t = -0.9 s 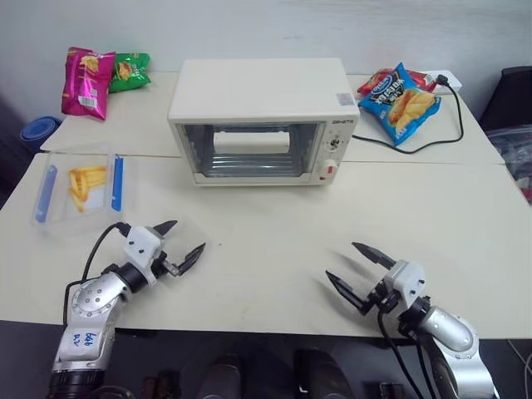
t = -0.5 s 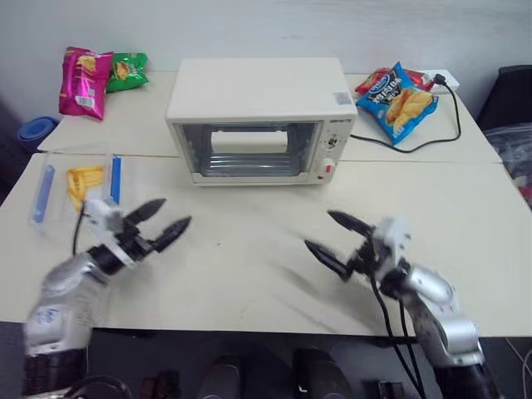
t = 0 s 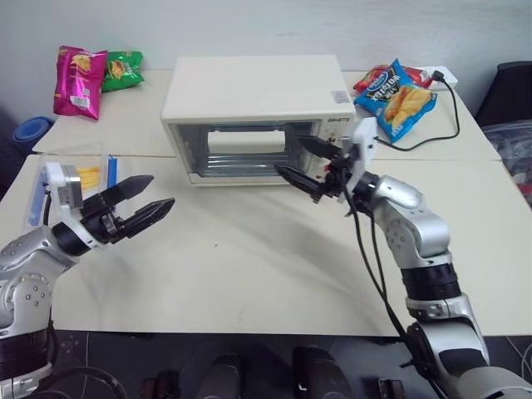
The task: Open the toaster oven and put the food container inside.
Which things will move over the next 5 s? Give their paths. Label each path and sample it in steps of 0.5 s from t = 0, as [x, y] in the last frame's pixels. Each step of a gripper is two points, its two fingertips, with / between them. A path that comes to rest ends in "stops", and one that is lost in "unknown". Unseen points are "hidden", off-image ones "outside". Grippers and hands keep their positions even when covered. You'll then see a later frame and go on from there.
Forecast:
glass toaster oven door with white handle: [249, 152] [244, 168] [246, 184] [247, 203] [246, 215] stops
clear food container with blue clips holding fries: [74, 191] [74, 191] [74, 191] [74, 191] [74, 191] [74, 191] [74, 191] [72, 195] [75, 203] [113, 206] [209, 203]
left gripper: [154, 177]/[175, 199] [150, 171]/[173, 193] [176, 172]/[186, 182] [193, 187]/[196, 190] [185, 214]/[188, 217] [140, 207]/[142, 211] [95, 201]/[96, 205] [69, 206]/[70, 210] [44, 212]/[47, 216] [65, 208]/[67, 213] [158, 184]/[159, 189]
right gripper: [295, 136]/[274, 165] [271, 171]/[254, 205] [284, 199]/[270, 235] [316, 219]/[301, 256] [334, 192]/[313, 231] [320, 191]/[300, 233] [306, 189]/[288, 234] [300, 188]/[282, 236] [298, 187]/[280, 233] [310, 191]/[290, 235] [339, 204]/[315, 242]

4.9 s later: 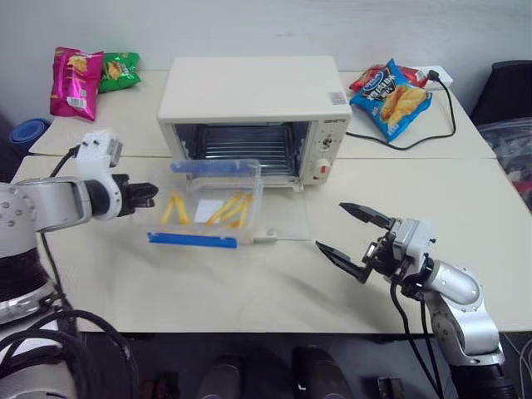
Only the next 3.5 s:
glass toaster oven door with white handle: [244, 215] [242, 215] [243, 214] [245, 214] [242, 214] [240, 214] [239, 183] [241, 151]
clear food container with blue clips holding fries: [206, 204] [221, 200] [233, 196] [240, 181] [241, 155] [239, 147] stops
left gripper: [157, 188]/[158, 192] [163, 171]/[165, 175] [174, 192]/[175, 195] [200, 217]/[201, 219] [212, 178]/[214, 181] [179, 189]/[184, 212] [148, 209]/[160, 243] [136, 220]/[155, 254]
right gripper: [338, 204]/[315, 242] [339, 204]/[315, 242] [315, 221]/[300, 245] [268, 226]/[268, 228] [265, 181]/[265, 184] [298, 203]/[297, 206] [310, 189]/[309, 192] [316, 173]/[311, 185]

